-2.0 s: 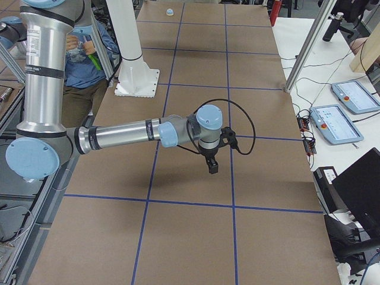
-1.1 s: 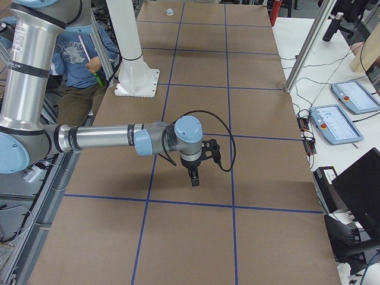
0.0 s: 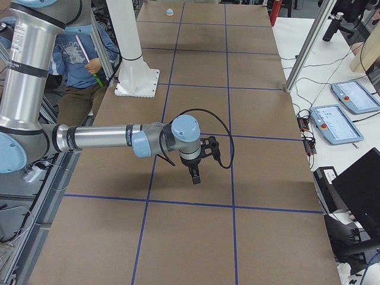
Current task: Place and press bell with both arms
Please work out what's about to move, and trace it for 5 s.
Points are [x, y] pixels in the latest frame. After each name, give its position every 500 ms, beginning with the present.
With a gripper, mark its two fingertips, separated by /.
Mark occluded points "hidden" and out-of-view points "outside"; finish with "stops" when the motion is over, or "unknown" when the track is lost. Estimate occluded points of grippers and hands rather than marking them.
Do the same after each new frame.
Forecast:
robot's left gripper: outside outside/[180, 3] [170, 2]/[171, 7] [168, 4]/[169, 8] [168, 6]/[169, 11] stops
robot's right gripper: [191, 161]/[196, 180] [190, 157]/[194, 176] [189, 156]/[194, 175] [187, 155]/[192, 174] stops

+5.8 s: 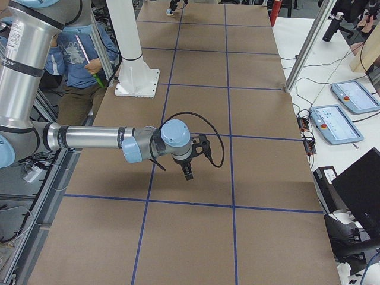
small blue and white bell: [170, 12] [170, 12] [171, 13] [172, 14] [177, 13] [184, 19] [194, 33] [205, 47] [210, 62] [209, 75] [207, 83]
robot's left gripper: [167, 9]/[168, 13] [167, 10]/[167, 14] [167, 11]/[168, 14] [168, 12]/[169, 14] [173, 11]/[174, 14] [187, 12]/[188, 14] [205, 17]/[206, 20] [211, 38]/[212, 43] [208, 61]/[209, 66] [206, 76]/[206, 82] [205, 81]/[206, 87]
robot's right gripper: [183, 155]/[189, 174] [183, 155]/[189, 174] [183, 155]/[188, 174] [182, 156]/[187, 175] [180, 156]/[186, 175] [181, 155]/[187, 174] [183, 155]/[189, 174] [183, 157]/[188, 176] [183, 163]/[187, 182] stops

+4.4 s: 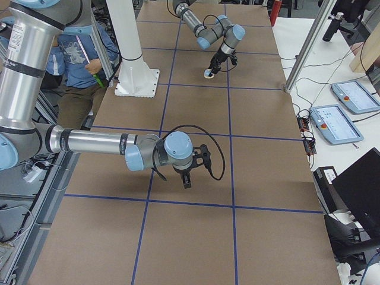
small blue and white bell: [209, 74] [208, 81] [207, 84] stops
robot's left gripper: [206, 74]/[207, 79] [205, 80]/[206, 86] [205, 82]/[207, 87] [205, 81]/[207, 88] [208, 78]/[210, 86] [208, 60]/[210, 67] [209, 39]/[210, 44] [213, 25]/[212, 29] [213, 21]/[211, 25] stops
robot's right gripper: [183, 163]/[187, 182] [182, 164]/[187, 183] [182, 164]/[187, 183] [184, 163]/[188, 182] [191, 158]/[197, 177] [212, 133]/[213, 152] [220, 98]/[219, 111] [212, 83]/[211, 86] [216, 76]/[216, 76] [209, 79]/[209, 79] [207, 82]/[207, 82]

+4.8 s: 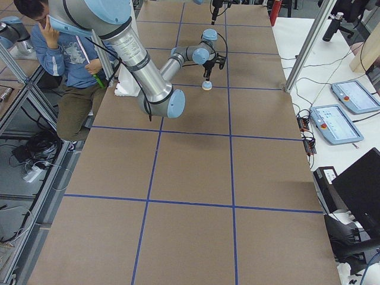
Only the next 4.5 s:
robot's left gripper: [212, 20]/[210, 25] [212, 20]/[210, 24] [211, 20]/[210, 24] [212, 19]/[210, 24] [213, 15]/[211, 20] [213, 3]/[210, 8] outside/[206, 0] stops
robot's right gripper: [207, 81]/[207, 81] [207, 83]/[207, 83] [207, 77]/[207, 77] [208, 86]/[208, 86] [213, 115]/[213, 115] [214, 144]/[215, 155] [204, 160]/[206, 180] [197, 168]/[200, 188] [199, 169]/[203, 188] [200, 167]/[204, 187]

